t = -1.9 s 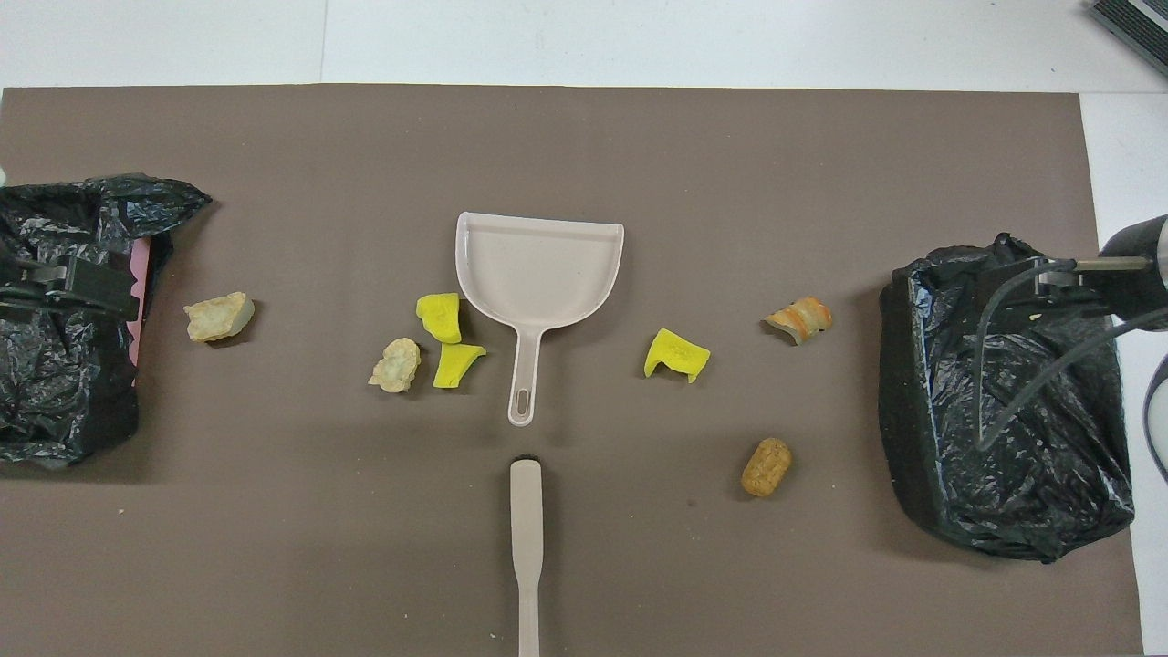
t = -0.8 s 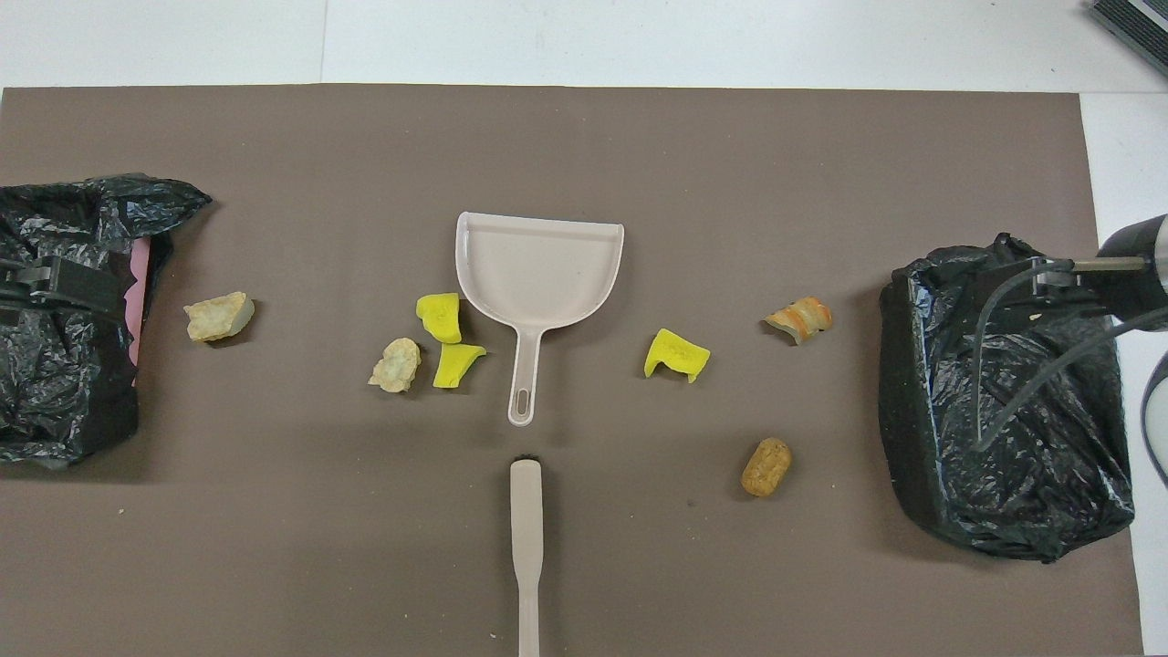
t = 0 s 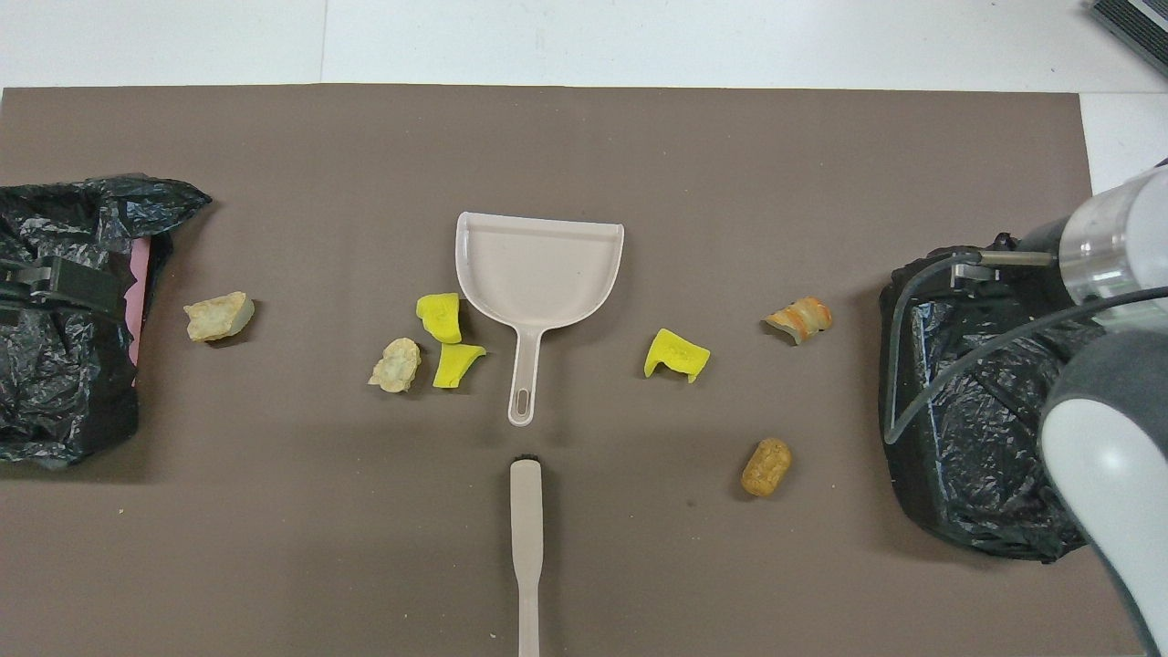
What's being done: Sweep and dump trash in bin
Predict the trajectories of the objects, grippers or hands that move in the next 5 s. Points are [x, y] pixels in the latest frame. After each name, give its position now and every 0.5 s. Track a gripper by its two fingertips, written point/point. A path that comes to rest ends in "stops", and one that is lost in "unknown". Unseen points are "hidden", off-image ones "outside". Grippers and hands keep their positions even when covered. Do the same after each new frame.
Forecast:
beige hand brush: [527, 562] [527, 562] [527, 562] [527, 562] [527, 562] [527, 562] [527, 562] [527, 562] [512, 562] [462, 537] [382, 490]
robot's left gripper: [112, 309]/[10, 314] [112, 309]/[11, 314] [129, 308]/[31, 313] [281, 384]/[200, 376] [403, 479]/[337, 456] [510, 568]/[443, 545] [563, 628]/[494, 607] [559, 622]/[507, 610] [524, 613]/[505, 610] [468, 596]/[446, 595] [397, 537]/[374, 537]
robot's right gripper: [1006, 302]/[908, 293] [877, 299]/[787, 288] [739, 327]/[658, 310] [650, 347]/[573, 331] [599, 362]/[526, 346] [578, 375]/[511, 362] [568, 371]/[516, 362] [569, 364]/[520, 359] [574, 359]/[525, 359] [564, 363]/[528, 363] [555, 355]/[533, 359]

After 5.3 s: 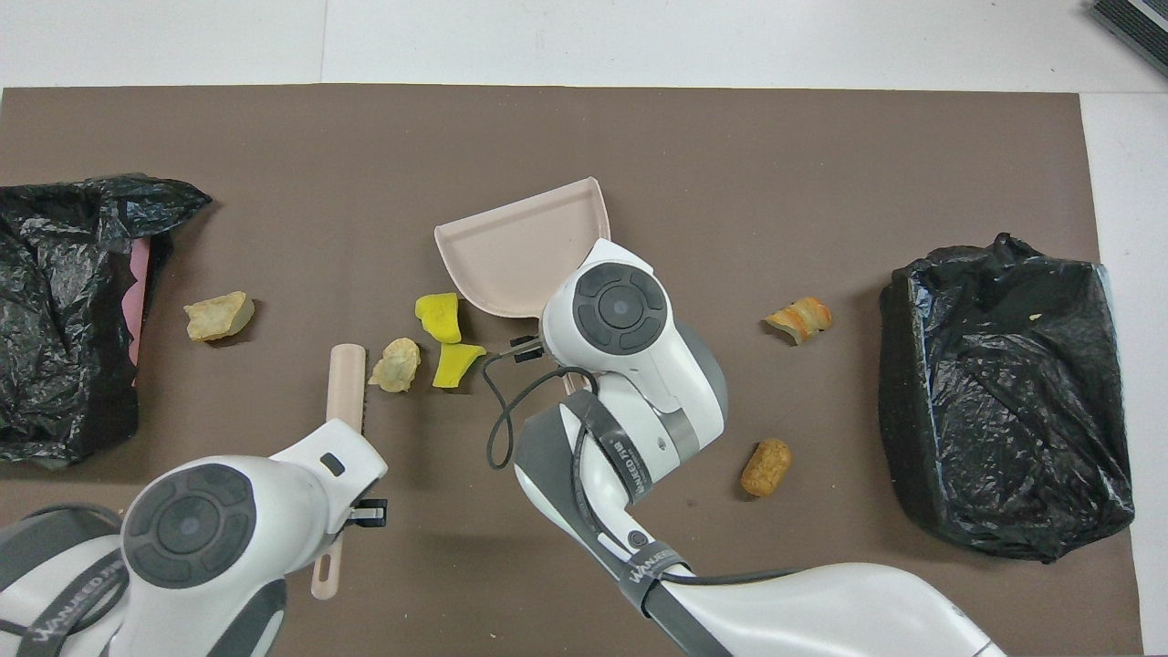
beige dustpan: [533, 268] [556, 261] [573, 311] [585, 333] [583, 346] stops
beige hand brush: [338, 464] [220, 380] [151, 317] [198, 334] [322, 359] [437, 375] [508, 376] [462, 402] [424, 452] [464, 466] [511, 433]
pale bread chunk: [219, 318] [219, 318] [219, 318] [254, 319] [360, 330] [474, 345] [551, 351] [561, 352] [558, 352] [560, 351] [565, 345]
pale lumpy nugget: [396, 365] [396, 365] [396, 365] [396, 365] [415, 377] [443, 396] hidden [491, 429] [491, 429] [501, 424] [553, 400]
yellow sponge piece: [438, 316] [438, 316] [442, 318] [442, 318] [459, 324] [512, 343] [581, 366] [593, 370] [591, 369] [595, 364] [606, 340]
yellow sponge piece: [456, 363] [456, 363] [453, 367] [453, 367] [466, 375] [502, 390] [546, 397] [548, 404] [544, 403] [550, 401] [560, 362]
robot's left gripper: [346, 508]/[323, 509] [227, 426]/[203, 428] [161, 362]/[137, 363] [204, 378]/[182, 380] [333, 401]/[314, 401] [469, 430]/[451, 430] [541, 434]/[522, 435] [496, 443]/[477, 448] [446, 495]/[427, 503] [491, 503]/[472, 509] [543, 471]/[524, 475]
robot's right gripper: [574, 338]/[552, 344] [636, 308]/[620, 324] [657, 321]/[651, 342] [666, 319]/[667, 341] [665, 326]/[667, 348] [656, 328]/[657, 351] [656, 329]/[656, 351] [656, 329]/[656, 351] [654, 327]/[655, 349] [654, 328]/[655, 350] [662, 323]/[663, 345]

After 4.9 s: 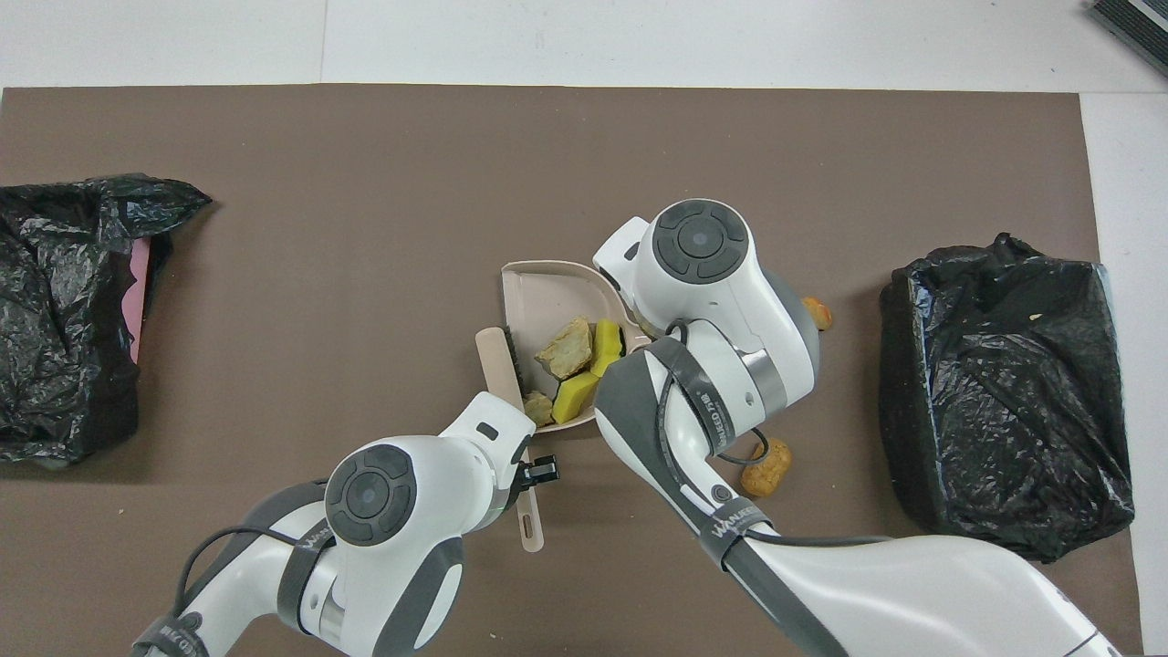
beige dustpan: [579, 341] [576, 335] [589, 315] [683, 281] [882, 297] [1022, 372] [1074, 402] [1068, 400] [1083, 401] [1100, 401] [1121, 409]
beige hand brush: [509, 434] [509, 424] [487, 422] [489, 465] [518, 533] stops
pale bread chunk: [566, 347] [561, 340] [574, 322] [670, 287] [860, 304] [1007, 376] [1043, 402] [995, 392] [964, 385] [976, 390] [980, 391]
pale lumpy nugget: [538, 407] [588, 380] [600, 364] [693, 335] [887, 353] [1037, 424] [1077, 450] [1017, 456] [971, 473] [982, 469] [980, 469]
yellow sponge piece: [608, 345] [601, 327] [615, 310] [714, 278] [905, 288] [1051, 360] [1092, 386] [1046, 381] [1015, 383] [1027, 387] [1038, 398]
yellow sponge piece: [575, 394] [520, 275] [535, 254] [635, 214] [821, 232] [962, 314] [996, 345] [961, 339] [951, 334] [958, 330] [960, 328]
robot's left gripper: [535, 472]/[516, 476] [538, 455]/[519, 460] [505, 456]/[486, 461] [511, 512]/[491, 515] [541, 597]/[521, 600] [545, 575]/[506, 584] [495, 462]/[426, 475] [377, 361]/[304, 372] [239, 344]/[154, 342] [163, 330]/[62, 324] [164, 334]/[64, 328]
robot's right gripper: [661, 324]/[661, 346] [659, 319]/[660, 341] [667, 307]/[666, 330] [773, 274]/[771, 298] [994, 278]/[997, 305] [1144, 355]/[1151, 382] outside outside outside outside outside

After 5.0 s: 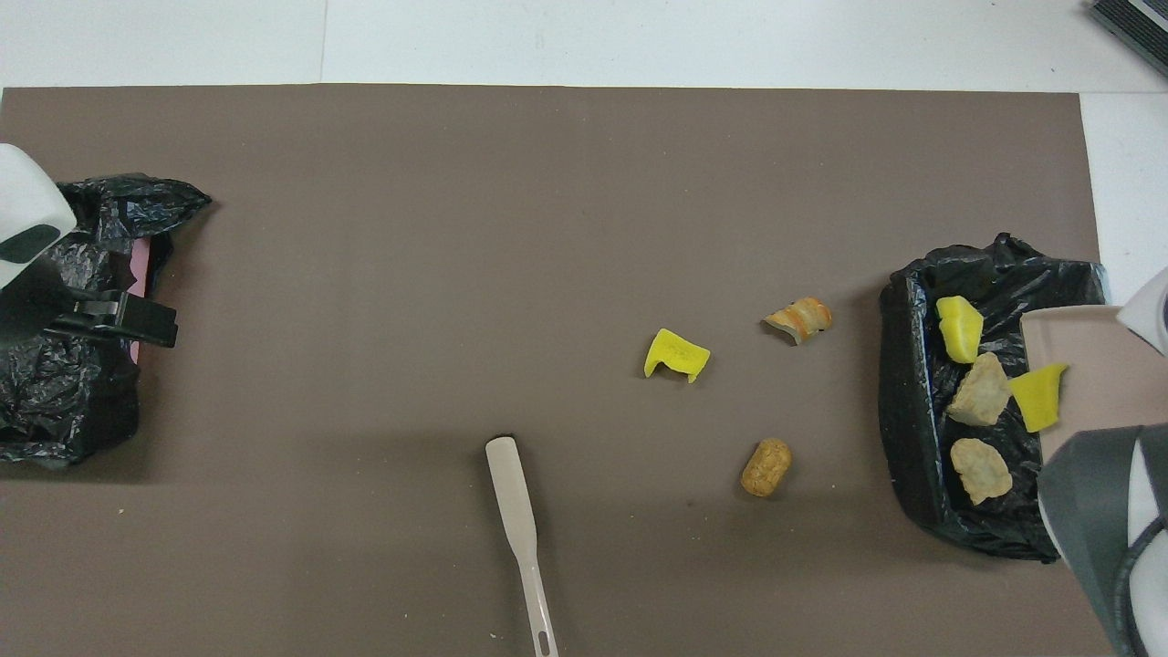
beige dustpan: [1121, 409] [1128, 412] [1113, 380] [941, 328] [756, 264] [633, 249] [546, 260] [505, 277] [502, 289] stops
yellow sponge piece: [1038, 396] [1022, 423] [1013, 425] hidden [1013, 425] stops
robot's right gripper: outside outside outside [1075, 355]/[1062, 383] [834, 317]/[812, 334] [652, 315]/[626, 320] [546, 325]/[522, 325] [508, 349]/[485, 348] [518, 359]/[490, 358] [543, 345]/[476, 341] [552, 448]/[474, 455]

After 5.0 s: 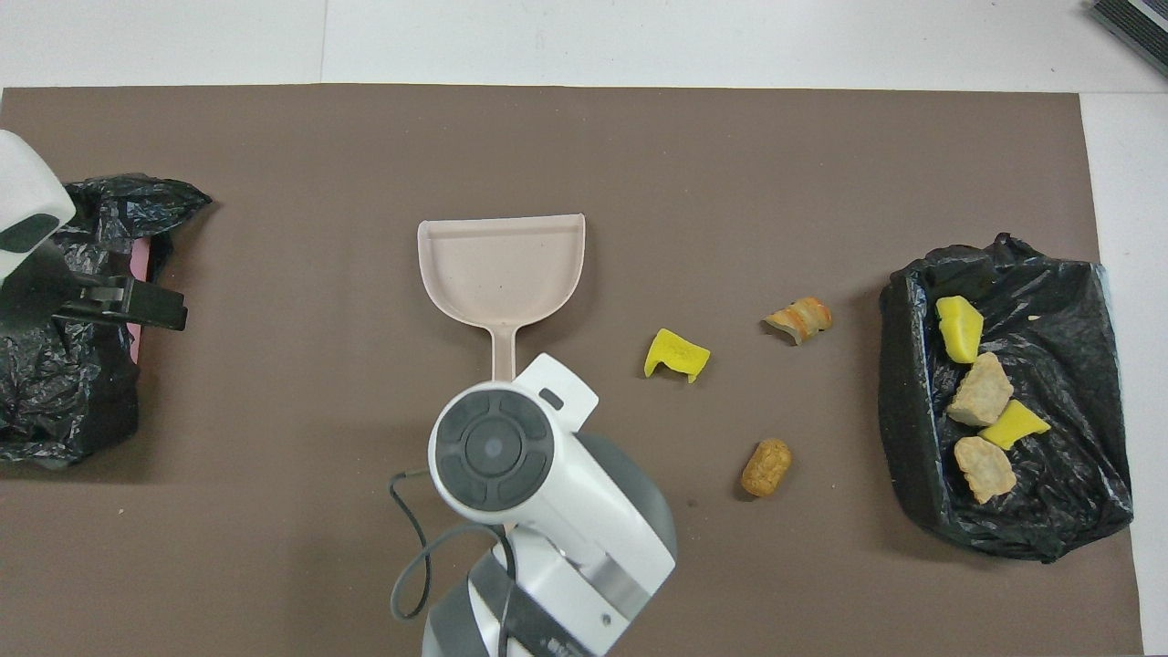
beige dustpan: [502, 290] [502, 290] [502, 290] [502, 290] [502, 290] [519, 280] [482, 241] [465, 265] [470, 323] [520, 367] [535, 374]
beige hand brush: [522, 542] [522, 542] [520, 543] [529, 549] [559, 562] [674, 571] [788, 554] [787, 518] [756, 457] [725, 409] [649, 438]
arched yellow sponge piece: [677, 354] [677, 354] [677, 354] [677, 354] [677, 354] [677, 354] [677, 354] [677, 354] [677, 354] [677, 354] [600, 362]
brown oval nugget: [766, 467] [766, 467] [766, 467] [766, 467] [766, 467] [766, 467] [766, 467] [733, 454] [667, 429] [624, 424] [616, 427]
robot's left gripper: [178, 316]/[79, 309] [297, 291]/[205, 280] [416, 298]/[334, 285] [519, 341]/[448, 329] [539, 382]/[477, 370] [510, 369]/[486, 364] [449, 331]/[425, 322] [367, 337]/[347, 319] [359, 360]/[350, 336] [417, 391]/[413, 367] [434, 405]/[429, 381]
robot's right gripper: [552, 463]/[474, 472] [563, 587]/[494, 607] [565, 611]/[513, 626] [545, 616]/[526, 622] [576, 649]/[555, 652] outside [786, 649]/[764, 642] [793, 620]/[772, 614] [760, 534]/[740, 531] [736, 476]/[717, 475] [676, 513]/[657, 517]

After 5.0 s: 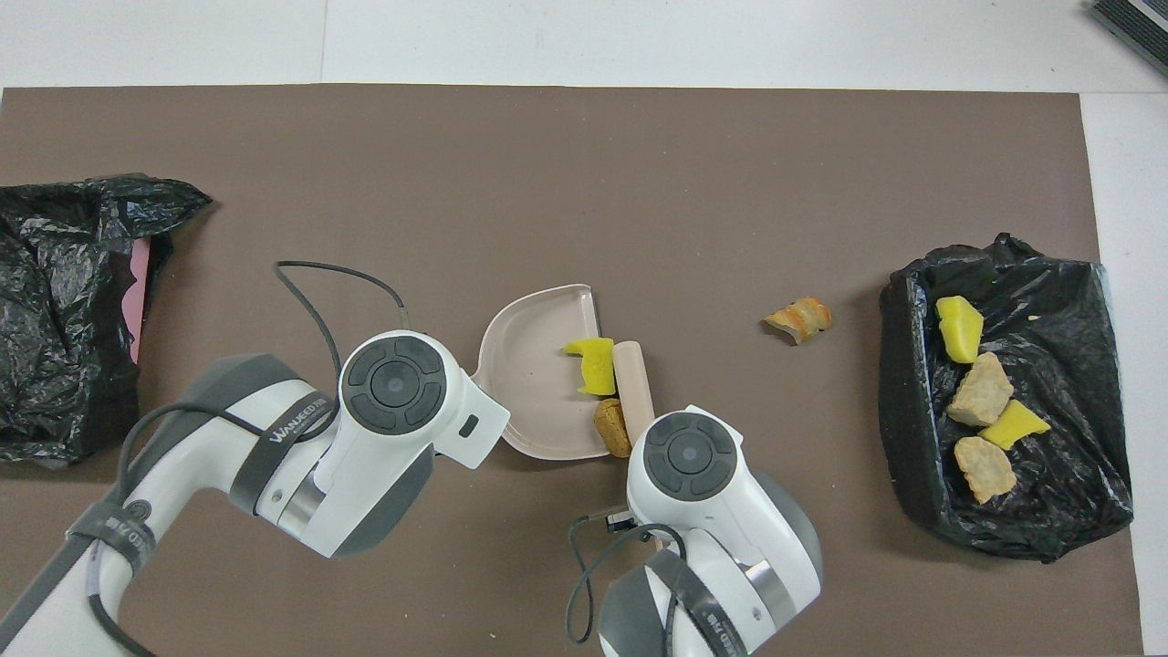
beige dustpan: [537, 374] [539, 366] [542, 356] [542, 349] [547, 359] [560, 383] [568, 386] [557, 377] [497, 336] [428, 289] [369, 250]
beige hand brush: [642, 442] [641, 421] [728, 350] [828, 311] [830, 324] [759, 358] [673, 386] [618, 390] [616, 399] [613, 436] [577, 538]
arched yellow sponge piece: [593, 363] [549, 371] [549, 360] [549, 352] [553, 363] [561, 390] [557, 407] [542, 404] [481, 360] [408, 313] [345, 276]
orange striped pastry piece: [799, 319] [799, 319] hidden [799, 319] [798, 319] [734, 345] [644, 373] [577, 376] [523, 331] [456, 282] [403, 243]
brown oval nugget: [615, 427] [554, 424] [557, 411] [560, 404] [567, 414] [574, 438] [578, 446] [567, 438] [507, 394] [434, 347] [376, 316]
robot's left gripper: [433, 406]/[428, 382] [446, 400]/[441, 377] [444, 397]/[438, 374] [448, 399]/[439, 377] [453, 414]/[444, 392] [463, 435]/[455, 413] [473, 443]/[466, 420] [464, 429]/[458, 405] [396, 374]/[390, 351] [307, 324]/[301, 299] [225, 287]/[219, 258]
robot's right gripper: [671, 517]/[652, 521] [626, 516]/[606, 522] [747, 429]/[726, 432] [859, 380]/[838, 384] [866, 392]/[845, 396] [775, 428]/[755, 432] [680, 460]/[661, 464] [644, 469]/[625, 473] [653, 443]/[632, 446] [630, 533]/[608, 535] [593, 644]/[571, 646]

